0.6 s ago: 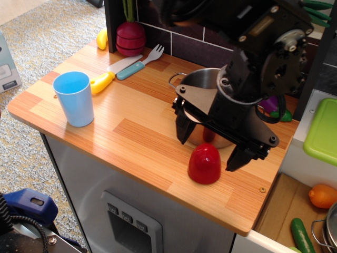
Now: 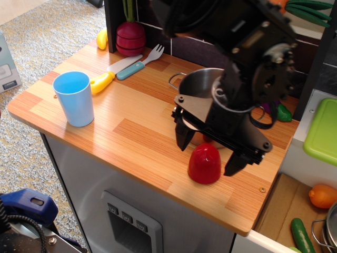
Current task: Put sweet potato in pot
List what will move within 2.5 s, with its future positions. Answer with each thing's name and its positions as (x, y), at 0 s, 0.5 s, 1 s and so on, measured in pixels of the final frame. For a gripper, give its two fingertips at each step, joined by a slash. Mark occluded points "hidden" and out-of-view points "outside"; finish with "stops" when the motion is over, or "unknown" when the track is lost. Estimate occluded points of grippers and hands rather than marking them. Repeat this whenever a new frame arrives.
red sweet potato piece: (204, 164) (205, 164) (207, 165) (206, 157) (208, 111) (219, 83)
black robot gripper: (182, 150)/(226, 175) (187, 161)/(229, 183) (185, 169)/(223, 187) (185, 163)/(221, 179) (182, 113)/(221, 135) (194, 84)/(230, 109)

